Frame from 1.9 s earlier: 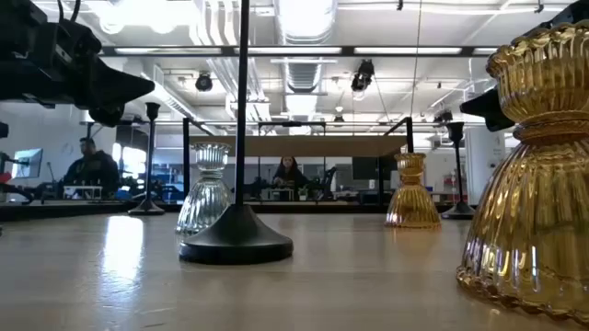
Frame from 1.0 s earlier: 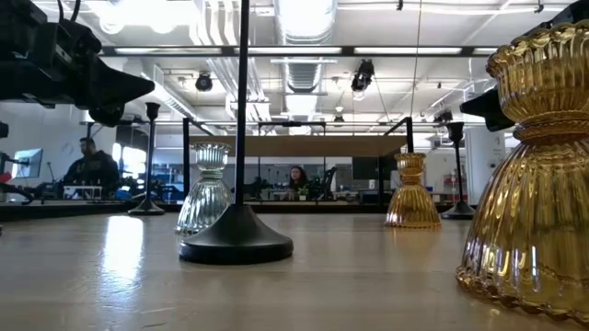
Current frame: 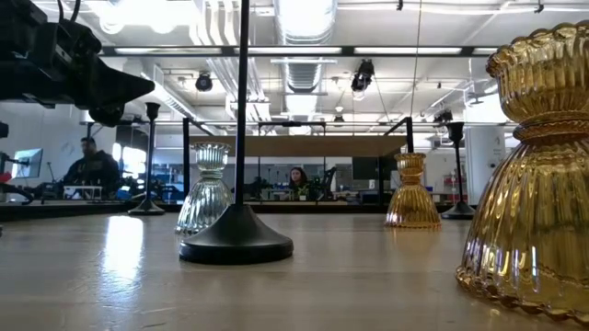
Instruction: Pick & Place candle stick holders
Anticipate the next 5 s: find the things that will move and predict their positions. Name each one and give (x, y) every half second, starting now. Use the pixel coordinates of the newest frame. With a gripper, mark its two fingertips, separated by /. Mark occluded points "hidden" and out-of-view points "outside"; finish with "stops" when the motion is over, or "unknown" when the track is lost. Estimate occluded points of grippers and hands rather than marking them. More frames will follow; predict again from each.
black metal candlestick holder: (457, 171) (457, 171) (457, 171) (457, 171) (457, 171) (457, 171) (457, 171) (457, 170) (454, 152) (427, 86) (384, 44)
robot's right gripper: outside (447, 44)/(447, 45) (463, 120)/(463, 120) (470, 144)/(479, 146) (461, 148)/(479, 150) (449, 161)/(465, 164) (446, 166)/(460, 168) (450, 167)/(451, 167) (442, 150)/(442, 151) (426, 83)/(426, 83) (374, 35)/(374, 35)

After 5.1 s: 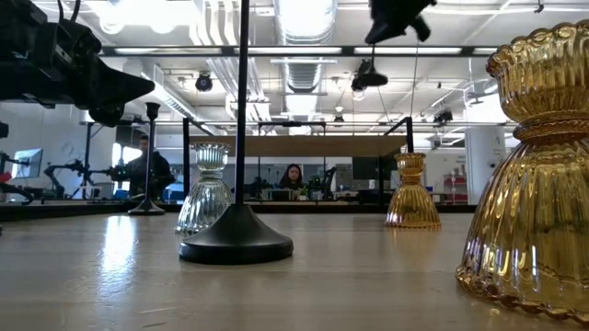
black metal candlestick holder: (373, 47) (353, 85) (356, 107) (361, 111) stops
robot's right gripper: (366, 45)/(367, 45) (347, 81)/(347, 81) (351, 105)/(351, 105) (355, 112)/(356, 112) (355, 112)/(357, 112) (350, 106)/(359, 110) (373, 87)/(385, 94) (413, 22)/(416, 39) outside/(488, 9) (542, 43)/(548, 57) (550, 111)/(558, 121)

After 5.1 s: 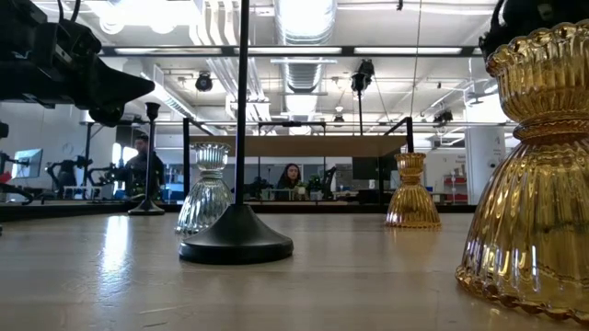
clear glass candlestick holder: hidden hidden hidden hidden (412, 76) (358, 89) (338, 99) (339, 106) (334, 117) stops
robot's right gripper: (551, 119)/(559, 128) (545, 143)/(552, 151) (552, 168)/(554, 170) (524, 105)/(525, 106) (403, 49)/(404, 50) (358, 76)/(359, 77) (341, 86)/(342, 87) (347, 91)/(348, 92) (338, 105)/(339, 106) (341, 108)/(343, 108) (340, 108)/(344, 110)

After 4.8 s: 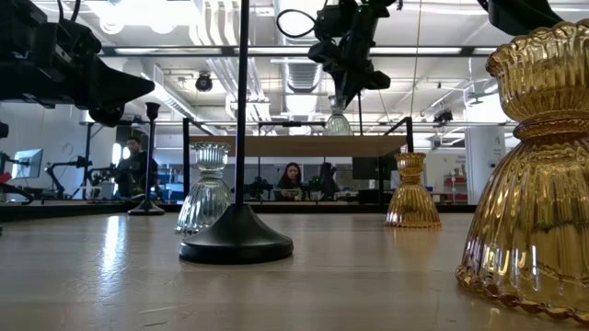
robot's left gripper: (151, 94)/(151, 94) (151, 94)/(151, 94) (151, 94)/(151, 94) (151, 94)/(151, 94) (151, 94)/(151, 94) (151, 94)/(151, 94) (151, 94)/(151, 94) (151, 94)/(151, 94) (153, 93)/(153, 92) (156, 81)/(156, 80) (152, 57)/(152, 57)
robot's right gripper: (342, 108)/(343, 109) (337, 107)/(346, 111) (336, 107)/(349, 112) (337, 101)/(350, 106) (339, 98)/(352, 102) (353, 62)/(364, 67) outside outside outside (484, 44)/(484, 44) (479, 78)/(479, 78)

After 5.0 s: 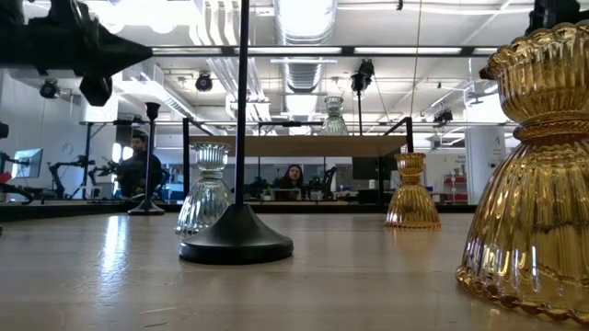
robot's left gripper: (152, 57)/(152, 57) (148, 36)/(148, 35) (126, 1)/(126, 0) (30, 26)/(30, 25) outside (97, 51)/(95, 49) (181, 68)/(178, 58) (210, 112)/(206, 95) (217, 143)/(212, 129) (223, 163)/(219, 150) (224, 169)/(220, 160)
robot's right gripper: (479, 78)/(479, 78) (473, 107)/(473, 107) (474, 134)/(474, 134) (476, 148)/(476, 148) stops

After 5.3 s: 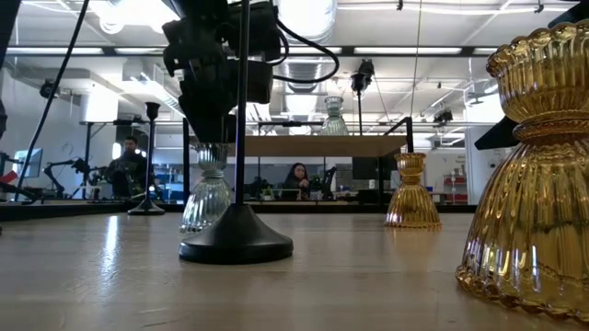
clear glass candlestick holder: (212, 189) (211, 116) (249, 99) (264, 117) (272, 121) (265, 121) stops
robot's left gripper: (223, 165)/(222, 163) (219, 101)/(218, 99) (235, 88)/(235, 86) (253, 100)/(253, 99) (260, 101)/(261, 100) (255, 103)/(257, 102) (256, 102)/(257, 101) (256, 103)/(258, 100) (253, 104)/(256, 101) (253, 104)/(256, 101) (255, 83)/(258, 79)

